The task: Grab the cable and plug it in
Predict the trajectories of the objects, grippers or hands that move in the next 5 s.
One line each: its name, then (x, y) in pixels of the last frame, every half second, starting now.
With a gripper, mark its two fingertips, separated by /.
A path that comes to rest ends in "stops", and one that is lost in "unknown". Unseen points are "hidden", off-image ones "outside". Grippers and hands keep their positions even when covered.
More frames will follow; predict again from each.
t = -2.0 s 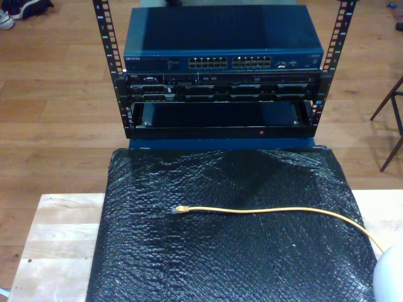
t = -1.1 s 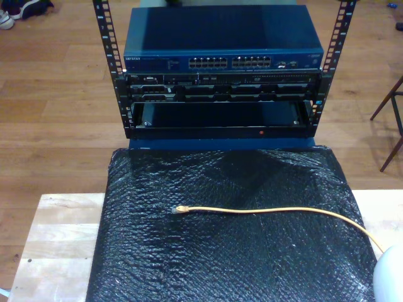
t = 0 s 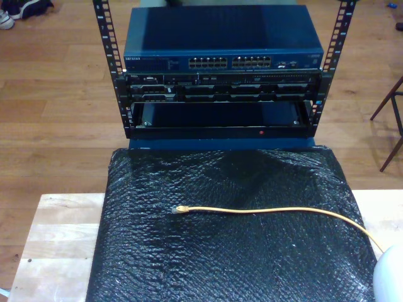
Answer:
robot's left gripper: outside outside outside outside outside outside (58, 293)/outside (108, 271)/outside (106, 244)/(89, 285) (105, 242)/(89, 282) (100, 239)/(87, 277)
robot's right gripper: outside outside outside outside outside outside outside outside outside (342, 186)/(339, 150) (283, 201)/(281, 165)

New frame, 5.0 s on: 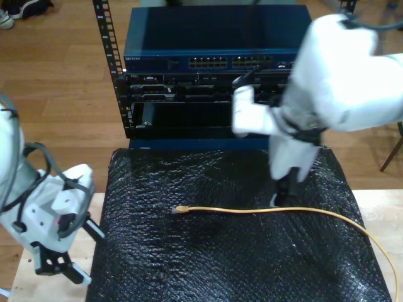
yellow ethernet cable: (301, 209) (301, 209) (301, 209) (301, 209) (301, 209) (301, 209) (301, 209) (301, 209) (301, 209) (305, 211) (311, 213)
robot's left gripper: (100, 239)/(87, 277) (74, 246)/(66, 282) (72, 246)/(64, 280) (72, 246)/(64, 280) (72, 246)/(64, 280) (72, 246)/(64, 280) (72, 246)/(64, 280) (72, 246)/(64, 280) (72, 246)/(64, 280) (72, 246)/(64, 280) (75, 249)/(66, 283)
robot's right gripper: (283, 201)/(281, 165) (239, 215)/(239, 179) (200, 226)/(203, 193) (194, 213)/(196, 187) (197, 213)/(198, 190) (193, 217)/(194, 197) (190, 213)/(191, 199) (192, 210)/(192, 200) (192, 208)/(192, 202) (191, 201)/(191, 196) (210, 184)/(209, 179)

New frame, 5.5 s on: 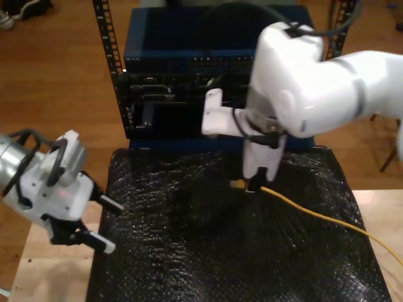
yellow ethernet cable: (317, 215) (324, 226) (324, 228) (320, 225) (317, 225) (316, 226) (316, 226) stops
robot's left gripper: (113, 214)/(104, 248) (174, 178)/(165, 209) (213, 166)/(203, 198) (219, 150)/(211, 181) (221, 154)/(215, 177) (221, 157)/(216, 175) (221, 159)/(217, 174) (221, 162)/(219, 171) (222, 160)/(220, 169) (223, 162)/(222, 166) (223, 162)/(222, 165)
robot's right gripper: (253, 186)/(253, 181) (274, 188)/(275, 183) (265, 182)/(266, 177) (253, 175)/(254, 171) (247, 174)/(248, 170) (246, 172)/(247, 168) (247, 172)/(248, 168) (247, 172)/(248, 168) (247, 172)/(248, 168) (246, 172)/(247, 168) (248, 175)/(250, 148)

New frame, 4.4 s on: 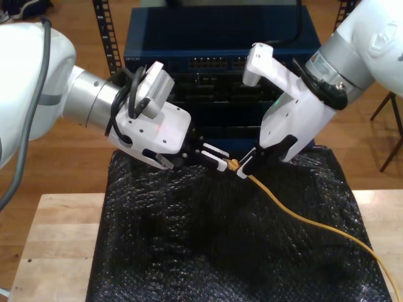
yellow ethernet cable: (316, 224) (317, 223) (315, 222) (313, 218) (310, 214) (308, 209) (306, 205) (307, 202) (308, 198) (305, 202) (304, 201)
robot's left gripper: (223, 162)/(222, 167) (223, 161)/(222, 165) (217, 165)/(216, 168) (213, 156)/(212, 159) (212, 149)/(211, 151) (209, 145)/(208, 146) (206, 143)/(203, 143) (202, 146)/(198, 146) (199, 147)/(196, 147) stops
robot's right gripper: (246, 172)/(247, 168) (244, 174)/(246, 156) (249, 163)/(249, 129) (262, 158)/(254, 111) (277, 157)/(269, 100) (266, 168)/(256, 106) (242, 170)/(232, 111) (233, 160)/(227, 106) (230, 151)/(226, 118) (228, 150)/(225, 120) (224, 151)/(220, 123)

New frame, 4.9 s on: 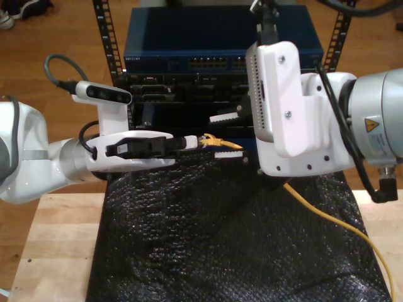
yellow ethernet cable: (303, 203) (308, 196) (309, 194) (310, 193) (310, 192) (310, 193) (331, 187) (364, 154) (371, 152) (376, 158) (377, 160)
robot's left gripper: (197, 148)/(193, 148) (197, 149)/(193, 149) (198, 150)/(193, 149) (197, 150)/(193, 149) (197, 150)/(193, 149) (206, 148)/(171, 144) (181, 108)/(156, 108) (162, 91)/(152, 103) (119, 120)/(112, 144) (45, 162)/(28, 195) outside
robot's right gripper: (224, 152)/(220, 123) (222, 147)/(220, 129) (220, 145)/(218, 133) (217, 144)/(216, 133) (216, 143)/(215, 135) (213, 144)/(212, 137) (243, 120)/(243, 112) (329, 126)/(330, 121) (343, 153)/(344, 149) (358, 159)/(359, 154) (360, 163)/(361, 159)

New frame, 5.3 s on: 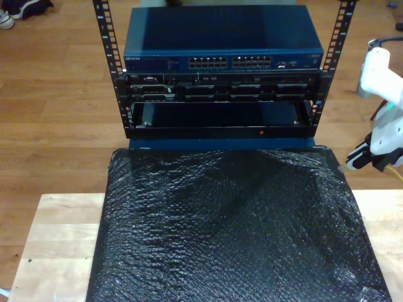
yellow ethernet cable: (377, 161) (375, 168) (374, 177) (373, 181) (373, 185) (373, 186) (372, 181) (365, 192) (361, 186) (351, 193) (354, 192)
robot's right gripper: (360, 166)/(361, 162) (358, 172)/(359, 168) (357, 183)/(358, 178) (357, 185)/(358, 181) (357, 190)/(358, 185) (357, 194)/(358, 190) (357, 180)/(358, 176) (330, 185)/(331, 180) (320, 158)/(321, 153) (272, 124)/(272, 119) (269, 114)/(269, 109)

